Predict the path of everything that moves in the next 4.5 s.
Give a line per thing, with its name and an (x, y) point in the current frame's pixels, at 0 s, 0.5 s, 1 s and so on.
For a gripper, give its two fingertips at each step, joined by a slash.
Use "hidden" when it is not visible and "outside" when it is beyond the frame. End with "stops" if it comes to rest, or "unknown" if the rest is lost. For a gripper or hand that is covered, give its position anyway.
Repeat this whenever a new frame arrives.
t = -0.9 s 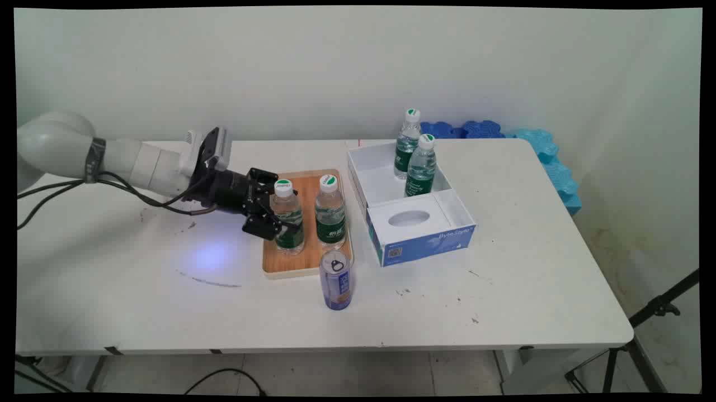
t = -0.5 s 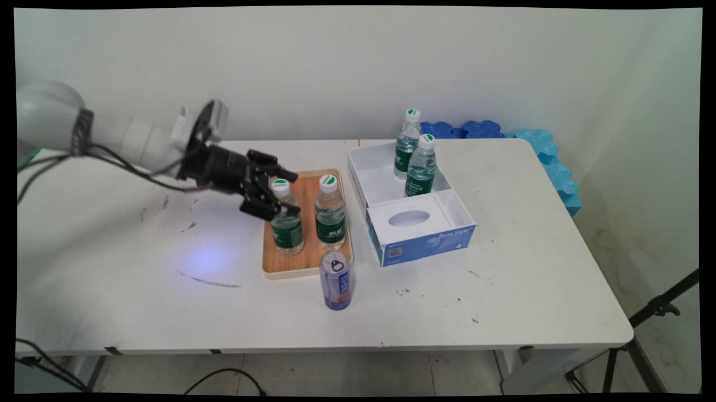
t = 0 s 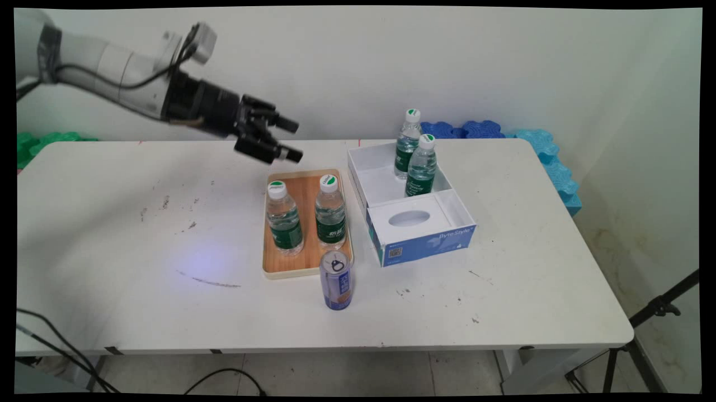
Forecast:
water bottle with green label: (421, 172) (421, 172) (421, 172) (421, 172) (421, 168) (422, 153) (418, 135) (365, 126) (320, 145) (316, 162)
robot gripper: (301, 157)/(296, 128) (353, 143)/(344, 115) (388, 158)/(379, 133) (417, 173)/(411, 150) (427, 172)/(423, 150) (431, 155)/(424, 134) (429, 137)/(420, 117) (372, 132)/(366, 111) (326, 150)/(322, 125) (322, 168)/(318, 144)

